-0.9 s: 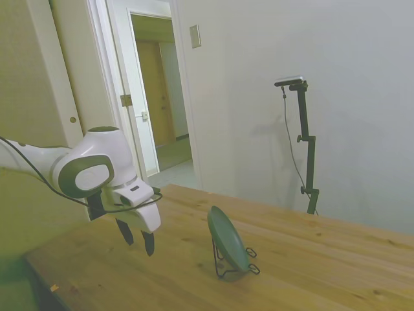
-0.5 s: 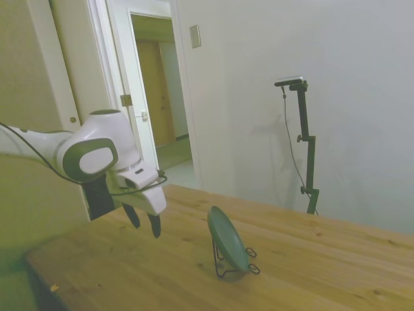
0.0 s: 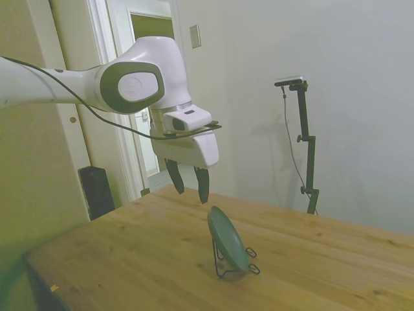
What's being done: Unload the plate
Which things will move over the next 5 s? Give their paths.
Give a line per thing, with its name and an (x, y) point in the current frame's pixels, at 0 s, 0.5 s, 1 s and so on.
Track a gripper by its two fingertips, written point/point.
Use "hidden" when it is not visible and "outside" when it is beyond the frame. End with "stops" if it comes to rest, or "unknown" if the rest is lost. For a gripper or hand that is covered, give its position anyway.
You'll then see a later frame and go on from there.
green plate: (228, 239) (228, 239) (228, 239) (228, 239) (228, 239) (228, 239) (228, 239) (230, 231) (232, 222) (235, 217) (241, 220)
gripper: (196, 201)/(176, 192) (211, 205)/(183, 192) (242, 210)/(213, 195) (235, 213)/(208, 198) (217, 215)/(192, 201) (215, 219)/(190, 204) (213, 222)/(197, 212) (214, 222)/(209, 219) (213, 214)/(213, 214) (213, 178)/(213, 178) (217, 160)/(217, 160)

